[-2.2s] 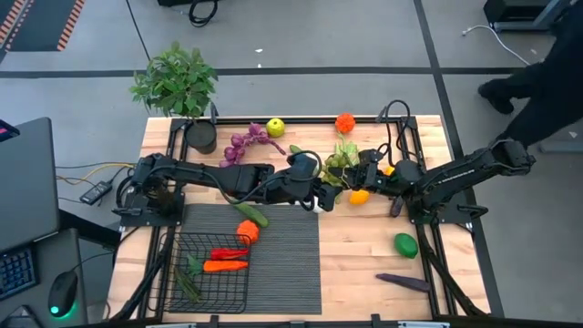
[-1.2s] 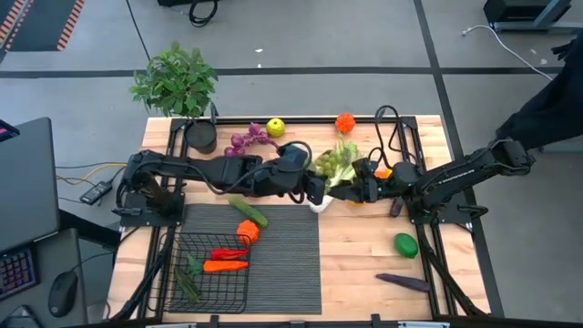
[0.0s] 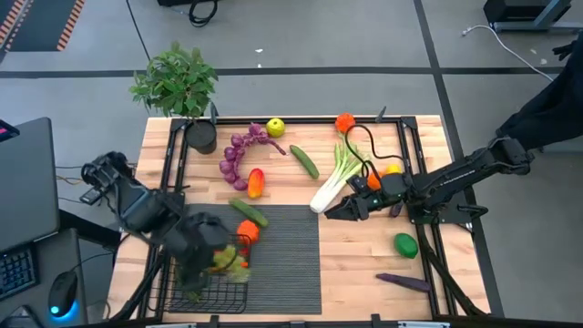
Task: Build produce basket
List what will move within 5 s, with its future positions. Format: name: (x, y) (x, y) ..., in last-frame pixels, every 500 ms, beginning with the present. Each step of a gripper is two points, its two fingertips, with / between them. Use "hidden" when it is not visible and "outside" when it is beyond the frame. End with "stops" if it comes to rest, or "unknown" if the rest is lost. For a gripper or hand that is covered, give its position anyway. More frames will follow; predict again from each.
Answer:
green grape bunch: (226, 261) (221, 273) (221, 285) stops
long purple eggplant: (404, 282) (404, 282) (404, 282) (404, 282) (404, 282) (404, 282) (404, 282) (405, 283) (388, 275) (347, 247) (317, 215)
robot's left gripper: (215, 261)/(215, 265) (204, 269)/(204, 276) (213, 250)/(217, 272) (263, 233)/(266, 251) (289, 225)/(287, 246) (292, 228)/(288, 249) (297, 213)/(295, 232) (297, 211)/(295, 226) (292, 213)/(295, 227) (295, 213)/(298, 226) (296, 215)/(304, 229)
robot's right gripper: (327, 216)/(324, 213) (325, 203)/(322, 201) (329, 222)/(332, 210) (366, 234)/(372, 218) (386, 267)/(394, 249) (401, 289)/(408, 269) (398, 287)/(404, 267) (393, 279)/(397, 269) (373, 277)/(374, 274) (329, 238)/(331, 235) (312, 199)/(314, 196)

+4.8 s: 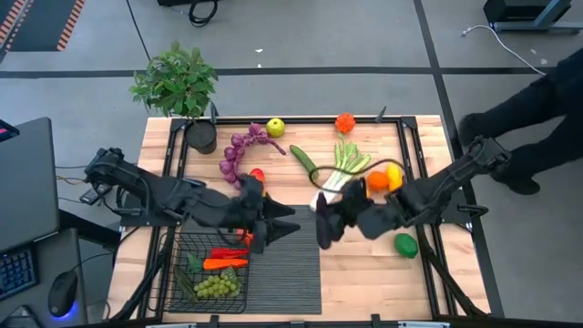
long purple eggplant: (322, 221) (310, 205) (298, 212) (296, 213) (260, 239) (224, 265) (220, 267) (216, 269) stops
robot's left gripper: (296, 213)/(300, 228) (299, 207)/(309, 220) (302, 203)/(314, 214) (306, 208)/(310, 211) (288, 220)/(293, 224) (236, 257)/(240, 264) (206, 253)/(214, 269) (220, 217)/(223, 239) (240, 197)/(238, 216) stops
robot's right gripper: (317, 210)/(319, 207) (306, 192)/(308, 189) (294, 199)/(296, 196) (293, 208)/(296, 201) (312, 236)/(315, 221) (332, 254)/(335, 237) (336, 253)/(340, 237) (346, 236)/(357, 225) (350, 241)/(363, 234) (351, 231)/(365, 223) (355, 233)/(368, 224)

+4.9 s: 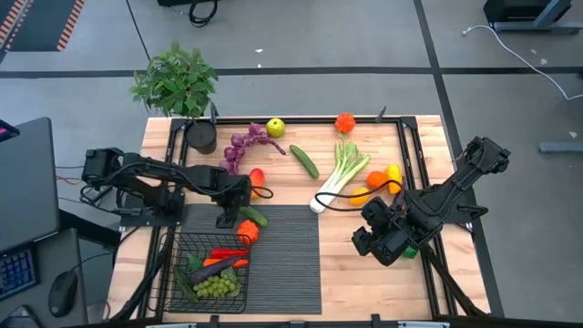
green cucumber: (250, 212) (254, 209) (255, 208) (241, 224) (227, 241) (212, 258) (216, 267) (219, 275) stops
robot's left gripper: (239, 202)/(237, 219) (244, 200)/(242, 217) (242, 206)/(243, 211) (252, 200)/(252, 206) (225, 230)/(225, 236) (194, 258)/(194, 265) (192, 261)/(198, 277) (222, 230)/(234, 243) (238, 172)/(252, 181) (250, 169)/(262, 178) (245, 176)/(261, 183)
robot's right gripper: (356, 234)/(368, 224) (357, 232)/(369, 222) (359, 232)/(372, 221) (362, 235)/(375, 225) (362, 255)/(374, 246) (365, 265)/(376, 256) (373, 278)/(381, 266) (372, 275)/(380, 263) (359, 252)/(369, 244) (332, 208)/(345, 201) (317, 180)/(328, 172)

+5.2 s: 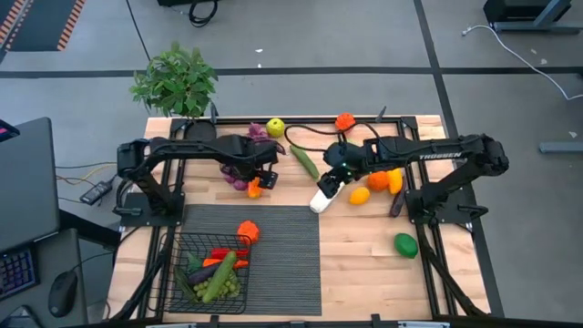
red-orange mango: (256, 183) (256, 183) (256, 183) (258, 184) (264, 188) (271, 188) (257, 199) (230, 221) (211, 246) (202, 256) (198, 255)
robot's left gripper: (247, 179)/(263, 184) (253, 180)/(270, 183) (250, 176)/(267, 178) (248, 182)/(265, 185) (255, 191)/(268, 195) (264, 178)/(276, 187) (258, 194)/(265, 209) (227, 216)/(233, 230) (205, 241)/(208, 258) (197, 249)/(201, 272) (204, 248)/(211, 269)
robot's right gripper: (318, 184)/(328, 175) (326, 183)/(333, 171) (328, 174)/(334, 162) (328, 173)/(334, 161) (332, 175)/(338, 163) (330, 167)/(337, 155) (332, 175)/(340, 164) (329, 177)/(338, 167) (315, 163)/(325, 155) (312, 166)/(323, 157) (306, 172)/(319, 160)

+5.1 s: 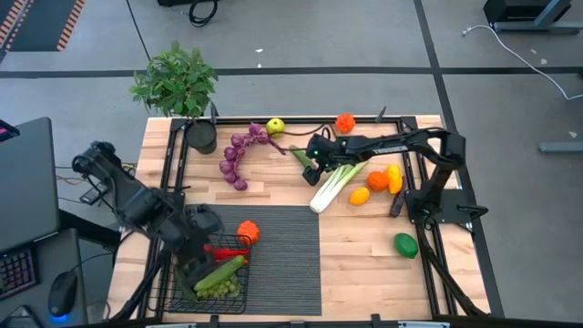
green cucumber: (305, 161) (305, 161) (305, 163) (306, 165) (306, 167) (303, 170) (300, 173) (297, 175) (297, 156) (296, 143) (295, 142)
robot's left gripper: (209, 244)/(216, 265) (225, 219)/(237, 234) (227, 214)/(240, 228) (226, 216)/(237, 234) (224, 219)/(233, 239) (220, 224)/(230, 242) (228, 205)/(242, 219) (231, 175)/(250, 180) (253, 150)/(271, 147) (284, 130)/(301, 128) (288, 136)/(305, 136)
robot's right gripper: (307, 173)/(319, 161) (306, 172)/(316, 161) (309, 173)/(312, 170) (311, 167)/(311, 167) (305, 171)/(317, 166) (300, 178)/(314, 173) (308, 182)/(312, 179) (304, 187)/(307, 182) (300, 171)/(301, 166) (295, 162)/(297, 159) (294, 159)/(297, 157)

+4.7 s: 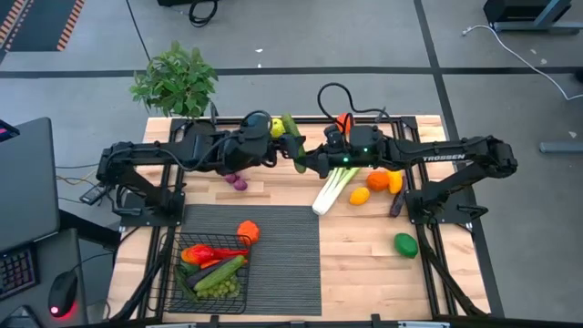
green cucumber: (295, 143) (294, 141) (292, 139) (290, 138) (287, 136) (260, 171) (227, 214) (194, 258) (192, 271) (191, 284) (190, 286)
robot's left gripper: (288, 136)/(305, 135) (285, 137)/(303, 137) (280, 130)/(298, 129) (285, 127)/(295, 126) (285, 126)/(293, 126) (268, 162)/(274, 167) (228, 215)/(230, 225) (205, 252)/(204, 263) (201, 265)/(200, 281) (214, 248)/(215, 269) (238, 204)/(248, 219)
robot's right gripper: (295, 158)/(297, 156) (294, 158)/(297, 156) (293, 160)/(295, 156) (294, 159)/(295, 155) (294, 159)/(297, 154) (304, 183)/(308, 175) (308, 189)/(313, 182) (333, 204)/(344, 198) (344, 216)/(356, 210) (338, 200)/(351, 193) (353, 214)/(362, 195)

